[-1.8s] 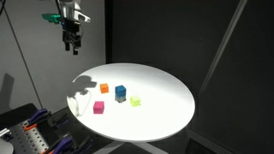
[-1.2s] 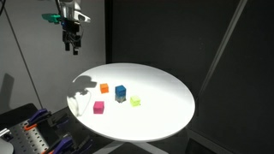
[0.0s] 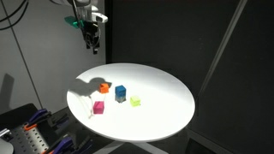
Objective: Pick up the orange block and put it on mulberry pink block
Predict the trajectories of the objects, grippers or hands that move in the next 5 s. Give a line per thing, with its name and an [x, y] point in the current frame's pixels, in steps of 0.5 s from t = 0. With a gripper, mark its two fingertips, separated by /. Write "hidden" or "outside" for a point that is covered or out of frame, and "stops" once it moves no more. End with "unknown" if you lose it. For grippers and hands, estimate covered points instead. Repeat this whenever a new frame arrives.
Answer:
gripper: [95, 54]/[89, 49] [102, 63]/[96, 57] [107, 70]/[101, 65] [107, 73]/[102, 69] [106, 74]/[102, 69] [106, 74]/[103, 69] [106, 75]/[102, 70] [107, 79]/[103, 74] [108, 83]/[105, 78] [108, 85]/[105, 80] [108, 87]/[105, 82]

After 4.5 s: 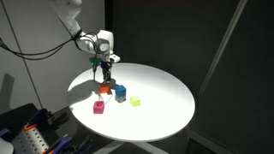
orange block: [104, 88] [104, 88] [104, 88] [104, 88] [104, 89] [104, 86] [104, 78] [102, 77] [100, 83] [100, 86] [100, 89]
gripper: [108, 85]/[105, 80] [108, 87]/[105, 81] [108, 88]/[105, 83] [108, 90]/[106, 85] [108, 89]/[106, 86] [107, 86]/[106, 83] [107, 78]/[106, 76] [106, 77]/[104, 74] [103, 84]/[102, 81] [104, 89]/[102, 85] [103, 90]/[102, 86]

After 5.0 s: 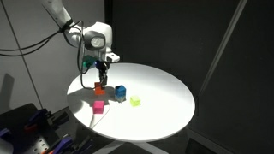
orange block: [100, 89] [100, 89] [100, 89] [100, 89] [99, 90] [99, 91] [98, 94] [97, 97] [97, 98] [98, 100] [98, 101]
gripper: [103, 90]/[102, 86] [103, 90]/[102, 86] [103, 90]/[102, 86] [103, 90]/[102, 86] [102, 91]/[101, 87] [103, 92]/[102, 88] [102, 96]/[102, 92] [100, 99]/[101, 94] [101, 100]/[101, 95] [101, 101]/[102, 96] [101, 103]/[102, 96]

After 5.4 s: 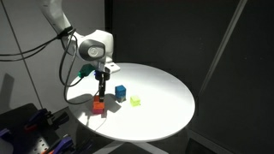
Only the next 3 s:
gripper: [101, 102]/[102, 94] [99, 94]/[100, 87] [95, 82]/[90, 76] [88, 73]/[81, 68] [79, 64]/[72, 59] [76, 60]/[69, 54] [76, 60]/[69, 55]

